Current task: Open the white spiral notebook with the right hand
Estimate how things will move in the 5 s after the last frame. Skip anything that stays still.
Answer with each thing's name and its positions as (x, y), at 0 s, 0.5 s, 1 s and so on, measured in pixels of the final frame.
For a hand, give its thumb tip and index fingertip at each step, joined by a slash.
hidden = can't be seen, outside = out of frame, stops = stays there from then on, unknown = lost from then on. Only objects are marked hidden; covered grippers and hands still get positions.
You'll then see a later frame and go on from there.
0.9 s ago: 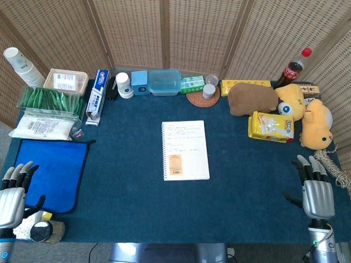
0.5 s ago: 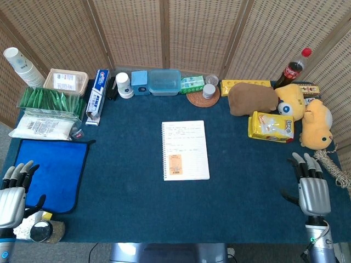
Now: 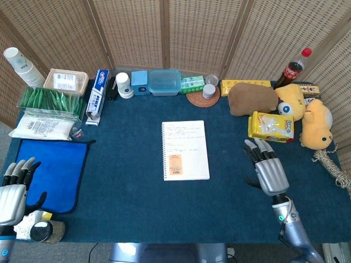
white spiral notebook: (185, 150) (185, 150) (185, 150) (184, 149) (178, 146) (172, 142) (169, 139) (168, 138) (165, 138) (152, 136) (150, 138)
left robot hand: (46, 193)/(41, 163) (41, 192)/(35, 162) (40, 192)/(34, 162) (39, 192)/(32, 162) (37, 194)/(29, 164) (33, 196)/(26, 166) (30, 198)/(21, 169) (27, 202)/(17, 172) (22, 206)/(11, 177) (19, 207)/(7, 179) (25, 205)/(14, 176)
right robot hand: (246, 180)/(244, 148) (219, 178)/(205, 150) (215, 177)/(201, 151) (210, 176)/(195, 150) (201, 173)/(186, 145) (189, 164)/(176, 133) (173, 154)/(160, 120) (155, 147)/(146, 111) (139, 144)/(139, 108) (135, 148)/(139, 112) (155, 144)/(157, 109)

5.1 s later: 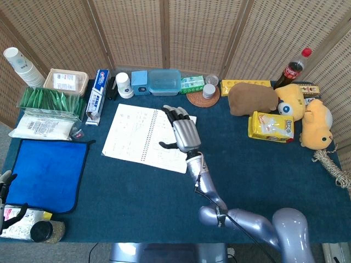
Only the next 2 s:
left robot hand: (26, 204)/(16, 175) (34, 201)/(27, 171) (36, 200)/(30, 170) (34, 202)/(28, 172) (32, 204)/(25, 175)
right robot hand: (160, 143)/(161, 108) (198, 154)/(191, 124) (238, 172)/(233, 141) (268, 191)/(267, 160) (280, 200)/(283, 169)

